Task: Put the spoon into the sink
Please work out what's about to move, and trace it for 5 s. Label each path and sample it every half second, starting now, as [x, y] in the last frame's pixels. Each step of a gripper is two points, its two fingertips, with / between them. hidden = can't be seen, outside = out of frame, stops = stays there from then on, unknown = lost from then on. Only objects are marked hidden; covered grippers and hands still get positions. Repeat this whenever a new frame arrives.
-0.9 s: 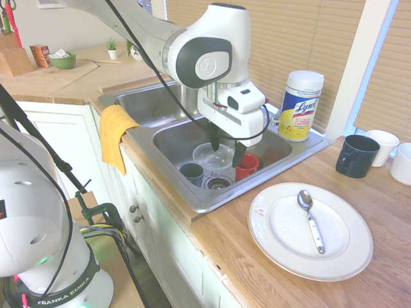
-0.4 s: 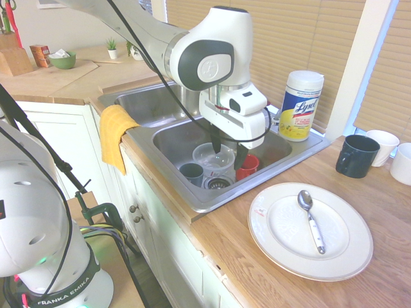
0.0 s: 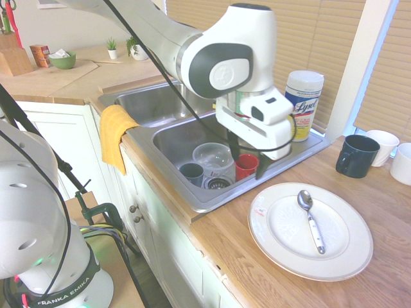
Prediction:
white-handled metal spoon: [311, 220] [311, 220] [311, 220] [311, 220] [311, 220] [312, 221] [313, 221] [310, 213] [295, 169] [255, 134] [231, 130]
gripper: [261, 175]/[240, 158] [300, 197]/[271, 177] [330, 230]/[292, 213] [337, 227]/[298, 212] [336, 232]/[298, 217] [332, 231]/[301, 219] [323, 227]/[308, 221] [316, 223]/[316, 222] [306, 184]/[306, 184] [250, 127]/[250, 127] [234, 133]/[234, 133]

